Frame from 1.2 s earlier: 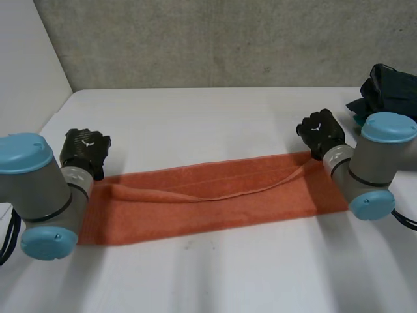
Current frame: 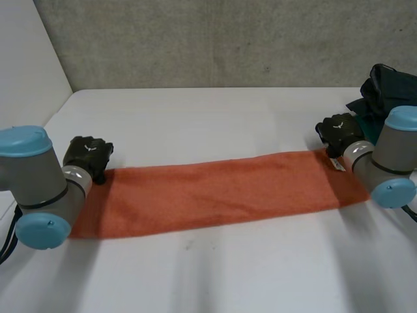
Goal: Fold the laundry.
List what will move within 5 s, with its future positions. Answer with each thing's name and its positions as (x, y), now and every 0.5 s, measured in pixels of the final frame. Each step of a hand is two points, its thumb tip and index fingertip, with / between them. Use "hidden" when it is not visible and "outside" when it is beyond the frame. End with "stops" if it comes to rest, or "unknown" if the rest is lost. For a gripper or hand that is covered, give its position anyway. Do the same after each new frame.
orange towel: (218, 193) (242, 195) (267, 197) (273, 199) (221, 198) (225, 199) (223, 199) (233, 201) (224, 203) (220, 206) (220, 206)
left robot hand: (101, 181)/(108, 166) (111, 182)/(120, 149) (121, 184)/(132, 133) (129, 184)/(141, 118) (139, 186)/(153, 120) (191, 202)/(209, 143) (164, 189)/(175, 136) (154, 180)/(163, 116) (180, 164)/(189, 98) (188, 200)/(196, 144) (190, 201)/(203, 141)
right robot hand: (328, 154)/(320, 138) outside outside outside (192, 215)/(175, 190) (281, 233)/(251, 182) (290, 224)/(270, 193) (295, 210)/(282, 184) (264, 195)/(246, 142) (251, 211)/(230, 156) (254, 226)/(225, 171)

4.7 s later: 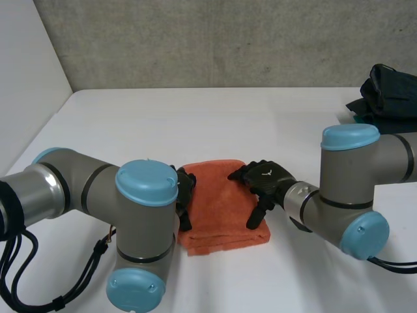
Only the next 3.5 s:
orange towel: (220, 207) (220, 205) (217, 204) (214, 198) (211, 192) (242, 143) (323, 29) (400, 87)
left robot hand: (187, 228)/(193, 179) (192, 183)/(210, 115) (208, 194)/(231, 129) (209, 194)/(233, 130) (209, 195)/(235, 130) (219, 176)/(251, 104) (244, 128)/(290, 37) (255, 158)/(303, 74)
right robot hand: (251, 226)/(229, 177) (255, 226)/(222, 167) (238, 239)/(214, 195) (235, 230)/(211, 189) (231, 221)/(209, 183) (261, 165)/(243, 131) (341, 39)/(332, 10) outside

